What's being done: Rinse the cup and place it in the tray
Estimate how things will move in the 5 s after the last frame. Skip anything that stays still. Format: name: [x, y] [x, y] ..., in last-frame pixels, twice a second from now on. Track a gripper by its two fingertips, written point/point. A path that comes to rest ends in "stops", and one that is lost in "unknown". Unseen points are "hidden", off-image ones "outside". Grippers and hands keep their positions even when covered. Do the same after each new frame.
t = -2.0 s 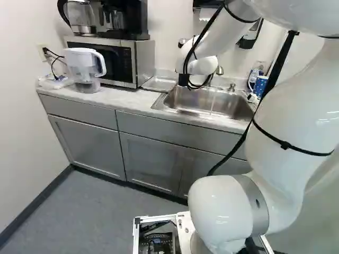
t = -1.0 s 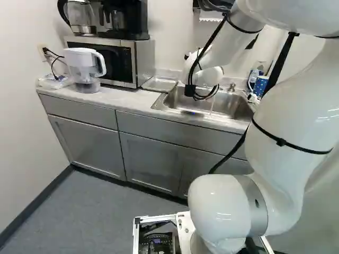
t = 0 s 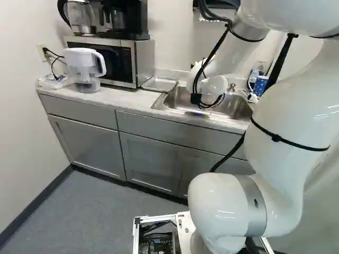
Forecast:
black cup: [197, 92] [200, 93] [205, 94] [210, 95] [212, 95] [213, 95] stops
robot gripper: [192, 86]/[203, 87] [195, 87]/[207, 88] [200, 88]/[211, 89] [205, 89]/[217, 90] [207, 89]/[218, 90] [208, 90]/[220, 91] stops

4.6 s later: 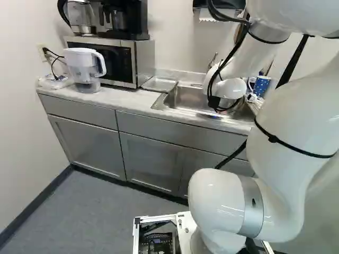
black cup: [215, 96] [215, 96] [215, 96] [215, 96] [215, 96] [214, 95] [208, 94] [202, 91] [197, 88] [191, 84] [191, 81]
robot gripper: [210, 90]/[221, 91] [210, 90]/[221, 91] [210, 90]/[221, 91] [210, 90]/[221, 91] [210, 90]/[221, 91] [209, 90]/[221, 91] [202, 88]/[214, 89] [197, 85]/[208, 86] [191, 82]/[203, 83] [186, 78]/[198, 79] [185, 75]/[197, 76]

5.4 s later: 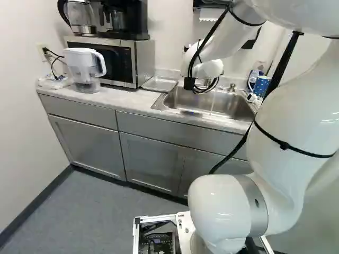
black cup: [190, 78] [191, 74] [191, 70] [191, 70] [190, 69] [189, 68] [189, 66] [188, 65] [188, 63] stops
robot gripper: [185, 72]/[197, 73] [186, 68]/[197, 69] [186, 64]/[198, 65] [187, 63]/[198, 66] [187, 62]/[197, 67] [188, 61]/[197, 67] [189, 59]/[196, 68] [191, 58]/[195, 68] [192, 57]/[193, 68] [194, 57]/[192, 68] [196, 57]/[191, 68]

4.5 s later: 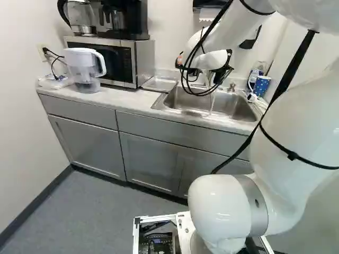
black cup: [188, 62] [188, 61] [189, 61] [188, 62] [188, 63] [188, 64] [188, 65] [188, 67] [189, 69] stops
robot gripper: [194, 57]/[192, 68] [196, 57]/[191, 68] [196, 57]/[191, 67] [195, 57]/[191, 68] [194, 57]/[192, 68] [192, 58]/[193, 68] [190, 58]/[195, 68] [189, 59]/[196, 68] [188, 61]/[197, 68] stops

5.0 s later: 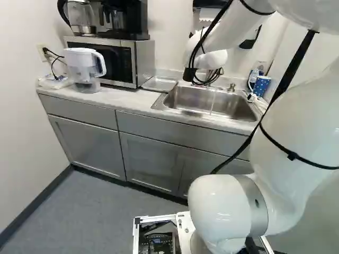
black cup: [191, 70] [188, 69] [186, 68] [179, 67] [171, 65] [166, 68] [165, 73] [164, 75] stops
robot gripper: [186, 63]/[198, 66] [184, 63]/[195, 65] [181, 62]/[192, 63] [173, 61]/[185, 62] [166, 60]/[177, 61] [161, 62]/[172, 63] [160, 67]/[171, 68] [158, 67]/[172, 68] [157, 66]/[174, 67] [156, 65]/[175, 66] [156, 60]/[176, 61]

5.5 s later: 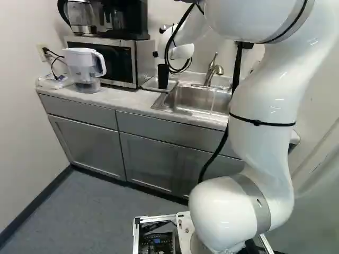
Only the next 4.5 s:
robot gripper: [157, 54]/[177, 55] [164, 53]/[183, 54] [171, 54]/[191, 55] [179, 54]/[199, 56] [186, 55]/[206, 56] [189, 51]/[208, 52] [192, 48]/[211, 50] [195, 46]/[213, 48] [198, 43]/[216, 46] [198, 43]/[216, 46]

